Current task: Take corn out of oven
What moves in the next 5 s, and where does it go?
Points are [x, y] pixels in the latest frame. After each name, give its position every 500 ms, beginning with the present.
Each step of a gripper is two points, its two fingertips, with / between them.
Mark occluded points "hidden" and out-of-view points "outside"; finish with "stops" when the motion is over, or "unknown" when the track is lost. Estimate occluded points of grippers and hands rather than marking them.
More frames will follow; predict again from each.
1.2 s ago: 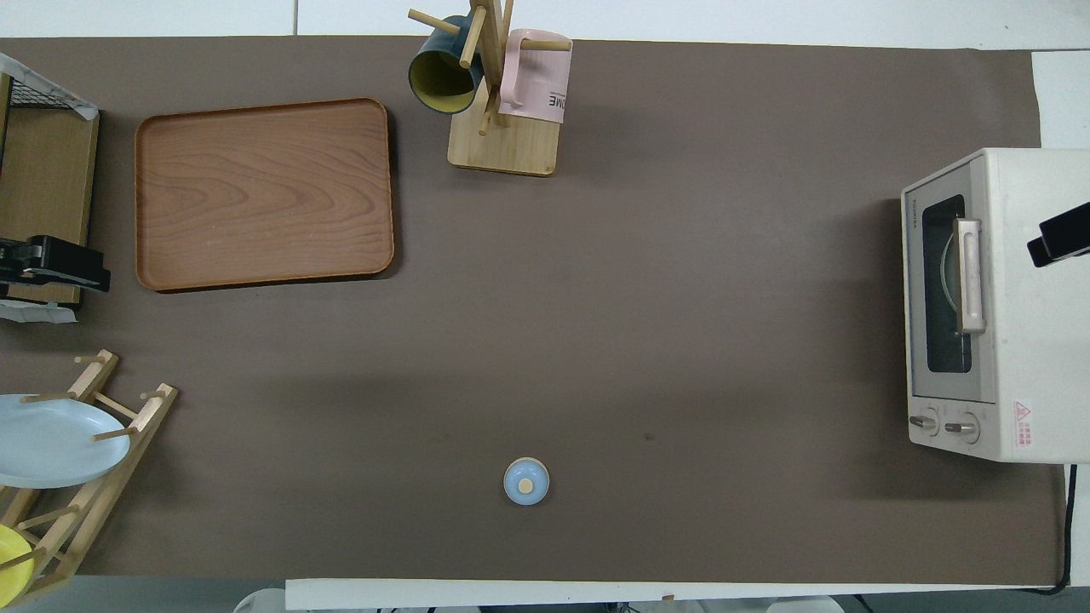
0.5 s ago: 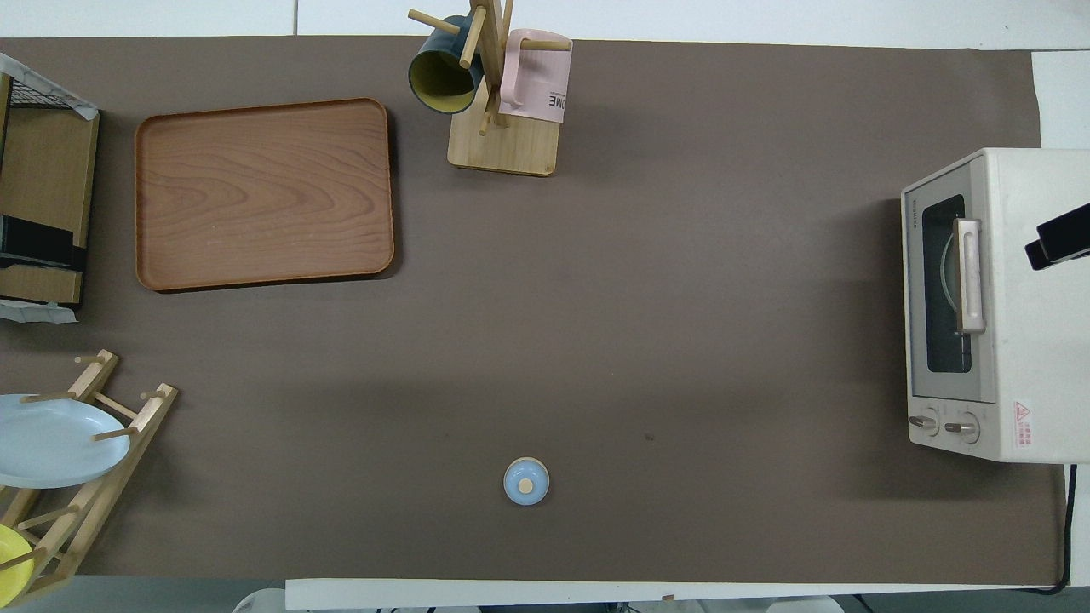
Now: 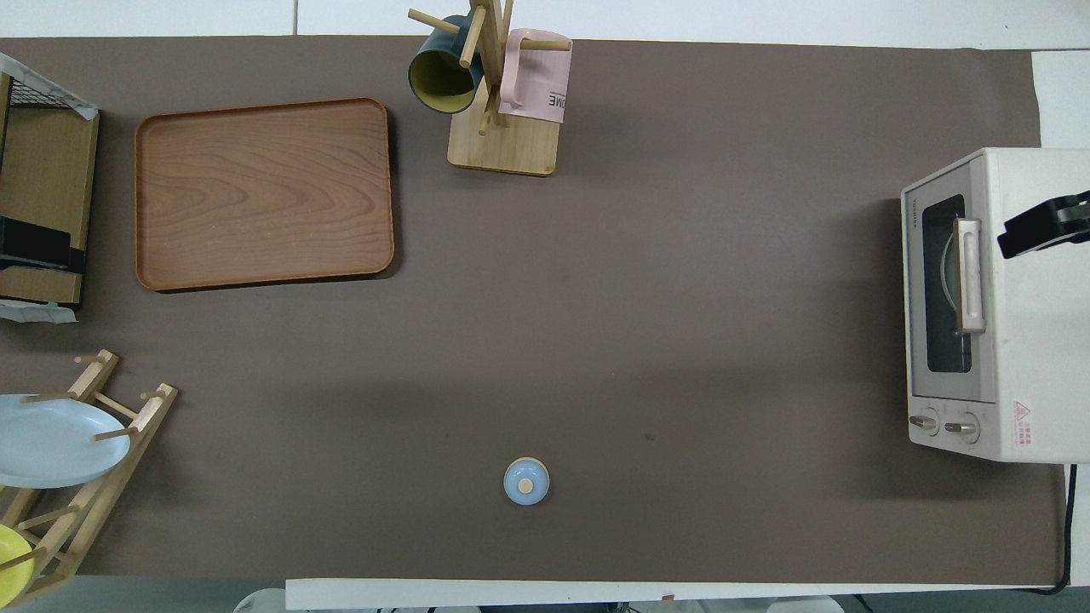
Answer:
toaster oven door with glass window: [947, 281] [947, 281] [947, 281] [946, 281] [901, 283] [857, 291] stops
pale green plate: hidden hidden hidden hidden hidden [949, 272] [949, 272] hidden hidden hidden [594, 291]
yellow corn cob: hidden hidden hidden hidden hidden [957, 278] [957, 278] hidden hidden hidden [611, 288]
robot's right gripper: [1074, 231]/[1003, 247] [980, 263]/[979, 263] [987, 269]/[986, 270] [978, 269]/[977, 269] [861, 268]/[861, 268] [792, 269]/[792, 269] [799, 245]/[765, 252] [906, 264]/[857, 267] [884, 271]/[864, 274] [795, 263]/[793, 264] [557, 298]/[555, 298]

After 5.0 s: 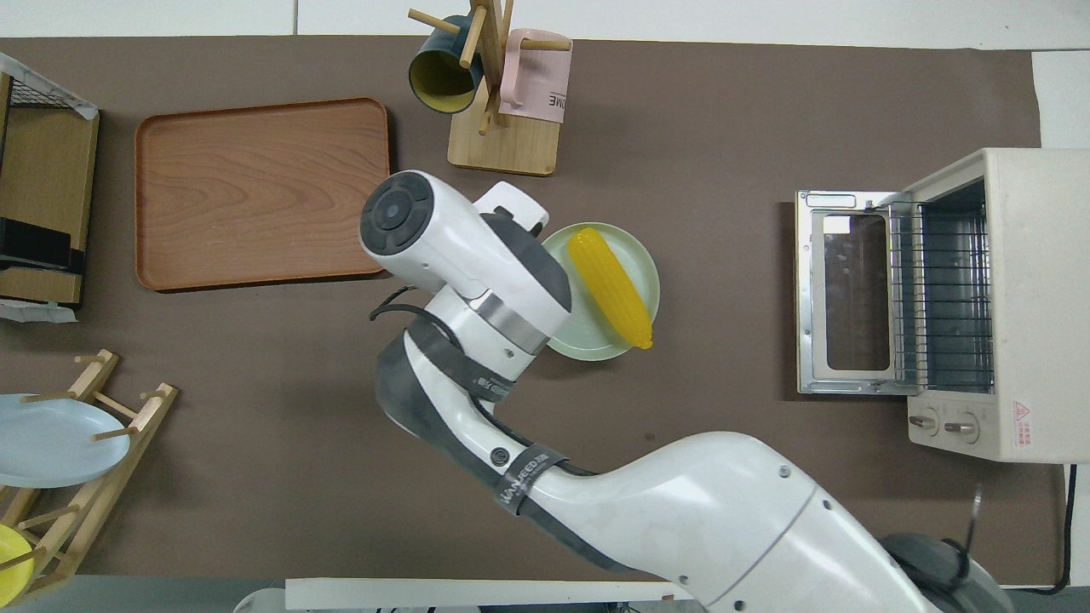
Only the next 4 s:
toaster oven door with glass window: [853, 293] [853, 293] [853, 293] [853, 293] [853, 293] [881, 288] [933, 282] [947, 281] [947, 281]
pale green plate: [594, 291] [518, 315] stops
yellow corn cob: [611, 288] [530, 313] [530, 313] [530, 313] [530, 313] [530, 313] [427, 250] [292, 197] [270, 187]
robot's left gripper: [70, 262]/outside [70, 262]/outside [82, 259]/outside [442, 277]/[372, 291] [530, 286]/[470, 301] [538, 289]/[494, 304] [461, 228]/[425, 237] [284, 172]/[247, 171] [224, 144]/[154, 146]
robot's right gripper: [545, 299]/[543, 300] [479, 304]/[462, 303] [662, 237]/[602, 243] [753, 274]/[741, 276] [791, 276]/[791, 276] [832, 262]/[831, 262] [961, 249]/[955, 252] [1000, 226]/[943, 241] outside/[1025, 260]

